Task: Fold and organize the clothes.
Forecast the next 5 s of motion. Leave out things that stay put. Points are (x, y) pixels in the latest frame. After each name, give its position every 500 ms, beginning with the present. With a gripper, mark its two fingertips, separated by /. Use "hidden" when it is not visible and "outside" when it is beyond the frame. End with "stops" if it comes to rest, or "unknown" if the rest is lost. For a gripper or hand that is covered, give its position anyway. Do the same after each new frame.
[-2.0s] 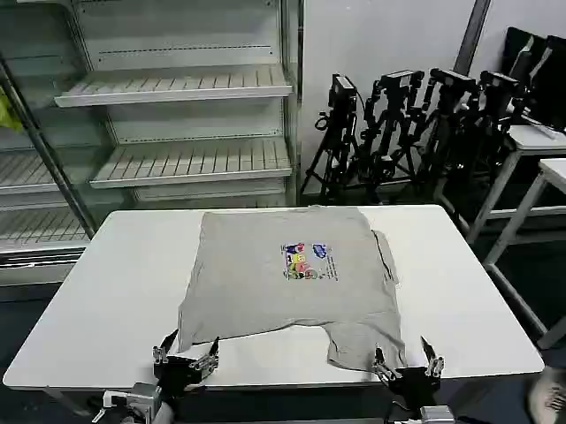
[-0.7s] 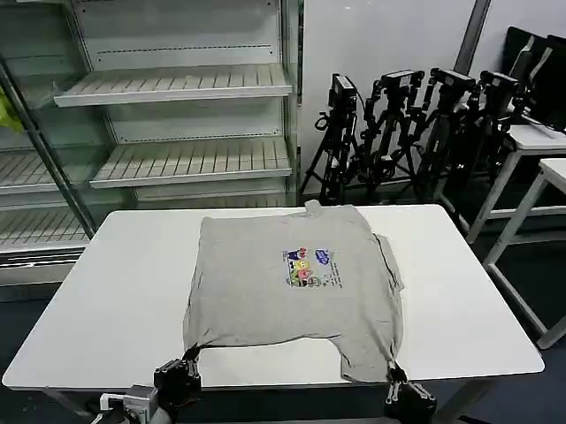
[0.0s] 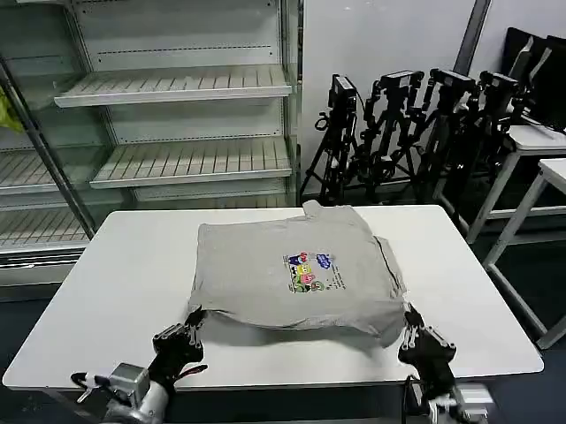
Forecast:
gray printed shirt: (299, 275) (299, 263) (297, 257) (298, 258) (299, 258) (301, 261) (312, 269) (326, 283) (331, 287) stops
robot's left gripper: (204, 305)/(205, 305) (212, 275)/(212, 275) (208, 253)/(237, 260) (201, 261)/(230, 266) (213, 288)/(213, 288) (213, 298)/(213, 298) (210, 305)/(210, 305) (207, 325)/(207, 325) (193, 331)/(227, 334) (198, 306)/(231, 309) (213, 256)/(242, 258)
robot's right gripper: (406, 290)/(406, 290) (397, 248)/(397, 248) (365, 243)/(395, 239) (371, 256)/(401, 252) (392, 283)/(392, 283) (396, 291)/(396, 291) (407, 303)/(407, 303) (425, 324)/(425, 324) (425, 315)/(462, 311) (421, 273)/(457, 271) (389, 228)/(418, 226)

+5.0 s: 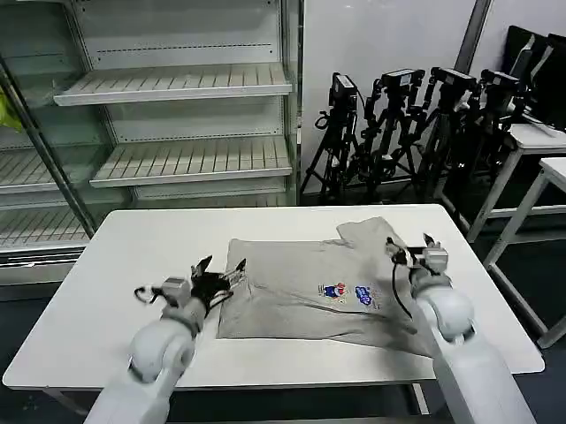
robot's left gripper: (213, 256)/(242, 258) (225, 227)/(252, 231) (226, 229)/(251, 234) (239, 241)/(239, 241) (242, 246)/(243, 246) (238, 239)/(239, 239) (231, 230)/(232, 230) (231, 245)/(231, 245) (238, 267)/(238, 267) (225, 267)/(253, 273) (222, 283)/(251, 284)
robot's right gripper: (389, 228)/(418, 226) (375, 211)/(401, 209) (374, 221)/(399, 217) (387, 228)/(387, 228) (383, 233)/(383, 233) (387, 216)/(387, 216) (396, 191)/(396, 191) (411, 208)/(411, 208) (417, 251)/(418, 251) (406, 263)/(437, 263) (422, 263)/(457, 265)

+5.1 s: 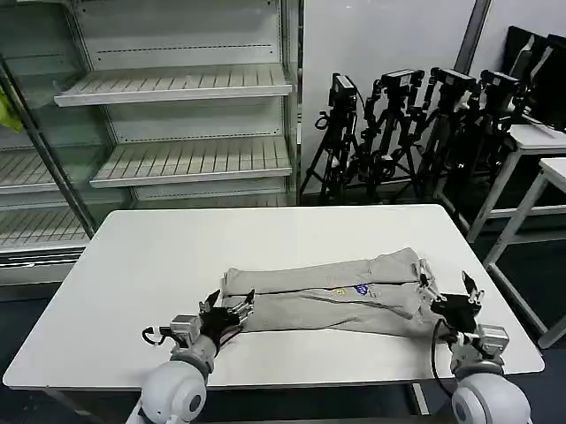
gray printed shirt: (332, 299) (332, 299) (330, 299) (322, 299) (294, 299) (276, 299) (301, 299) (306, 299) stops
robot's left gripper: (222, 286)/(251, 287) (239, 293)/(240, 292) (242, 293)/(242, 293) (226, 286)/(226, 286) (155, 279)/(155, 279) (207, 263)/(207, 262) (293, 265)/(294, 264) (316, 275)/(330, 256) (315, 264)/(329, 245) (247, 275)/(265, 261) (234, 300)/(252, 287)
robot's right gripper: (425, 266)/(460, 268) (430, 278)/(467, 280) (431, 279)/(468, 283) (433, 277)/(470, 281) (432, 277)/(470, 281) (431, 284)/(469, 288) (436, 288)/(474, 293) (433, 290)/(471, 294) (432, 289)/(471, 294) (425, 293)/(464, 297) (426, 296)/(465, 299)

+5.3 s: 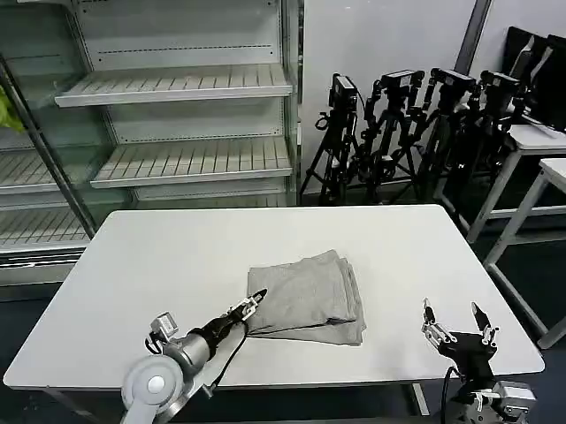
gray printed shirt: (306, 299) (307, 299) (307, 299) (289, 301) (186, 294) (162, 288) (232, 281) (294, 280) (311, 282) stops
robot's left gripper: (243, 303)/(261, 290) (269, 292)/(269, 292) (270, 288)/(270, 288) (260, 281)/(260, 281) (181, 269)/(181, 269) (144, 244)/(145, 244) (260, 267)/(261, 267) (323, 254)/(350, 257) (338, 224)/(367, 228) (237, 239)/(271, 243) (187, 273)/(225, 277)
robot's right gripper: (429, 297)/(469, 300) (430, 299)/(470, 301) (428, 299)/(469, 301) (427, 295)/(468, 298) (420, 286)/(460, 288) (420, 280)/(460, 282) (423, 290)/(464, 291) (422, 294)/(463, 295) (424, 292)/(465, 293) (422, 289)/(465, 289) (414, 291)/(454, 290)

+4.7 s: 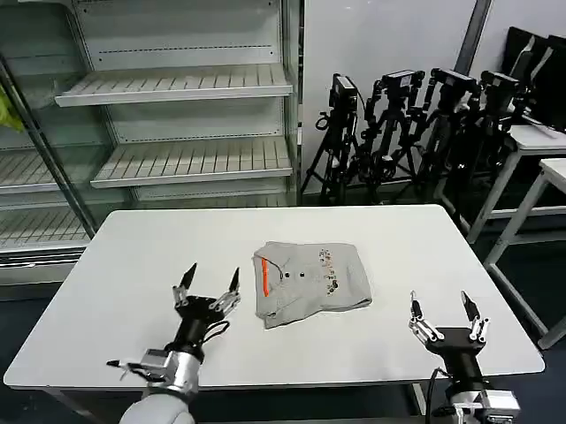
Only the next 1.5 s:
robot's left gripper: (209, 258)/(245, 262) (182, 280)/(220, 283) (168, 289)/(208, 291) (165, 291)/(206, 291)
robot's right gripper: (419, 289)/(461, 289) (410, 291)/(450, 290) (402, 294)/(441, 291) (396, 293)/(435, 290)

